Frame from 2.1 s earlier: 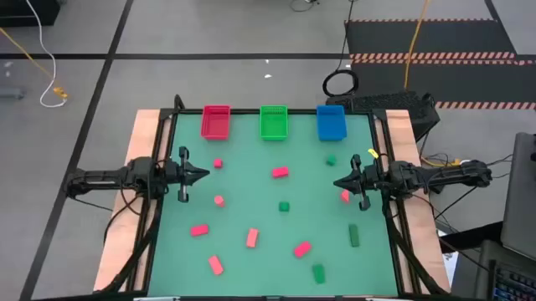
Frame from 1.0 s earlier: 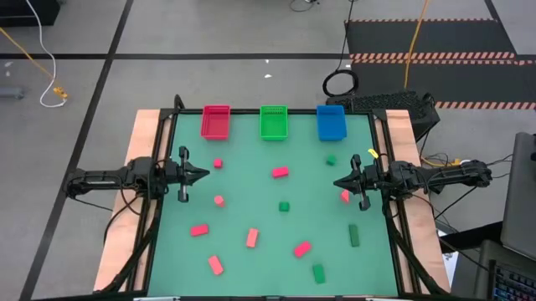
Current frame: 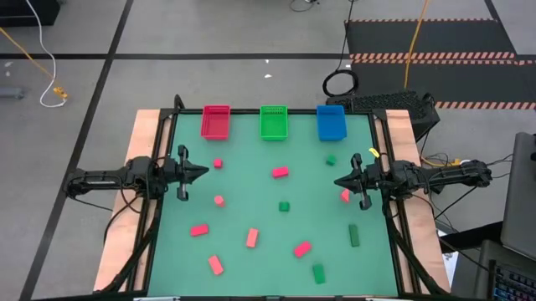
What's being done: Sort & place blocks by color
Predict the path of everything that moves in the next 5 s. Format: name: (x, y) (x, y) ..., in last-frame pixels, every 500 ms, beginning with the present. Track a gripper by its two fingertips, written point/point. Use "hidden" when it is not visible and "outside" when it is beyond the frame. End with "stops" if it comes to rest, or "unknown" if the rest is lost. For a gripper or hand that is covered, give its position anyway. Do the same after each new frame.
robot's left gripper: (209, 170)/(209, 171) (208, 168)/(208, 169) (207, 168)/(207, 169) (200, 156)/(200, 157) (218, 146)/(218, 146) (247, 146)/(251, 152) (256, 137)/(265, 152) stops
robot's right gripper: (334, 185)/(334, 185) (337, 181)/(337, 181) (337, 176)/(336, 173) (327, 149)/(334, 138) (317, 152)/(323, 142) (327, 157)/(334, 148) (325, 165)/(331, 156) (326, 166)/(332, 156) (325, 165)/(331, 156) (327, 165)/(331, 157) (319, 163)/(321, 158)

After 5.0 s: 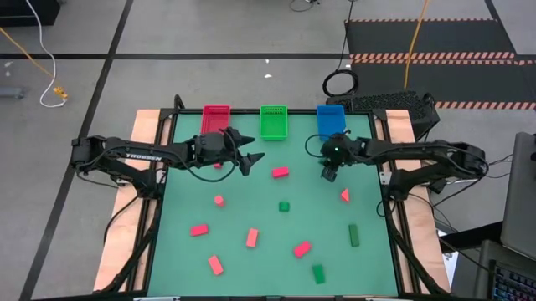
green hexagonal block: (323, 161) (293, 135) (277, 122) stops
red rectangular block: (280, 172) (280, 172) (280, 172) (280, 172) (280, 172) (280, 172) (280, 172) (279, 166) (276, 150) (274, 153) (272, 156)
robot's left gripper: (255, 140)/(265, 154) (258, 134)/(267, 148) (259, 139)/(267, 154) (259, 143)/(267, 158) (258, 142)/(266, 158) (259, 144)/(267, 159) (258, 145)/(267, 160) (257, 146)/(266, 161) (261, 147)/(267, 168) stops
robot's right gripper: (319, 163)/(321, 158) (291, 130)/(293, 124) (274, 128)/(277, 123) (274, 125)/(282, 112) (278, 162)/(279, 144) (280, 178)/(279, 162) (280, 175)/(279, 166) (281, 170)/(280, 165) (276, 153)/(277, 147) (270, 157)/(271, 151) (272, 159)/(273, 153)

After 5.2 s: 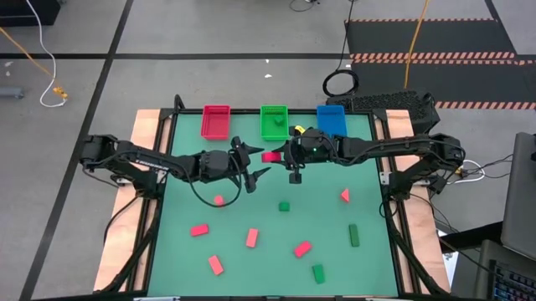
red rectangular block: (271, 157) (264, 153) (258, 149) hidden hidden hidden (215, 126) (215, 126) (215, 126) (215, 126) hidden
robot's left gripper: (265, 150)/(271, 167) (267, 156)/(269, 162) (243, 141)/(247, 146) (204, 115)/(211, 117) (207, 122)/(218, 125) (215, 138)/(230, 143) (207, 156)/(223, 161) (211, 160)/(227, 164) (213, 161)/(227, 165) (226, 151)/(232, 153) (209, 118)/(215, 119)
robot's right gripper: (272, 159)/(273, 153) (273, 161)/(273, 152) (277, 154)/(280, 141) (278, 157)/(281, 144) (279, 161)/(281, 149) stops

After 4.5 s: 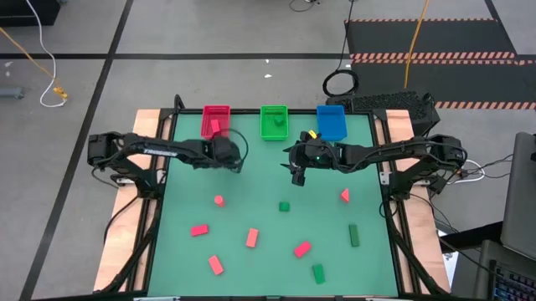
robot's left gripper: (225, 155)/(231, 157) (210, 117)/(216, 119) (208, 119)/(222, 123) (225, 130)/(239, 137) (221, 129)/(232, 134) (217, 132)/(226, 136) (217, 132)/(226, 136) (229, 130)/(237, 134) (266, 146)/(269, 156) (278, 157)/(280, 169) (280, 161)/(282, 173)
robot's right gripper: (281, 163)/(283, 151) (281, 163)/(284, 151) (281, 163)/(284, 151) (282, 164)/(285, 152) (282, 164)/(285, 152) (282, 164)/(285, 152) (282, 164)/(285, 152) (282, 164)/(285, 152) (288, 188)/(289, 177) (288, 206)/(288, 192) (283, 212)/(283, 196)

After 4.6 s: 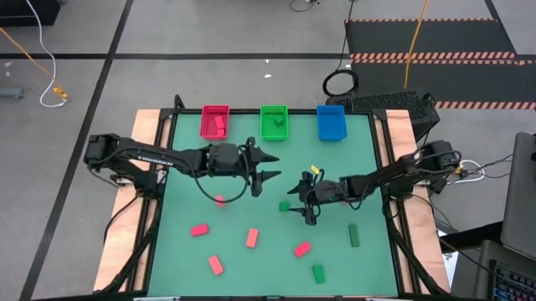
green cube: (284, 207) (283, 204) (282, 202) (281, 196) (281, 150) (281, 123) (278, 125) stops
robot's left gripper: (279, 159)/(281, 171) (280, 163)/(282, 174) (279, 164)/(281, 176) (278, 166)/(280, 177) (280, 167)/(281, 179) (282, 166)/(283, 178) (282, 166)/(283, 179) (281, 167)/(283, 179) (280, 168)/(281, 180) (280, 170)/(281, 182) (278, 173)/(279, 186)
robot's right gripper: (287, 208)/(287, 193) (282, 210)/(283, 195) (282, 209)/(283, 200) (280, 197)/(281, 190) (284, 140)/(287, 134) (282, 123)/(285, 118) (277, 126)/(280, 120) (279, 123)/(288, 112) (279, 158)/(284, 145) (311, 192)/(317, 181) (342, 195)/(353, 186)

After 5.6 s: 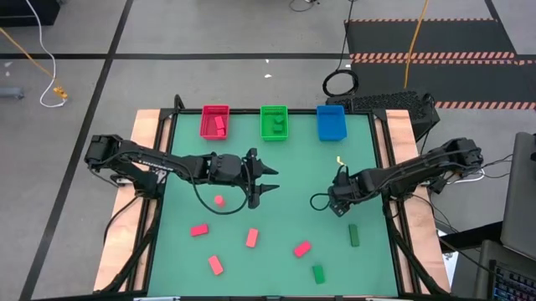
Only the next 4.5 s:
red triangular block: hidden hidden hidden (322, 136) hidden hidden hidden (332, 125) stops
robot's left gripper: (278, 174)/(279, 186) (278, 174)/(279, 186) (278, 174)/(279, 186) (278, 173)/(279, 185) (278, 173)/(279, 185) (275, 175)/(276, 187) (255, 190)/(260, 200) (237, 194)/(245, 203) (218, 195)/(230, 208) (210, 196)/(223, 209)
robot's right gripper: (342, 202)/(352, 194) (339, 197)/(345, 192) (330, 186)/(333, 181) (323, 130)/(327, 127) (325, 120)/(335, 114) (304, 151)/(308, 141) (296, 168)/(298, 155) stops

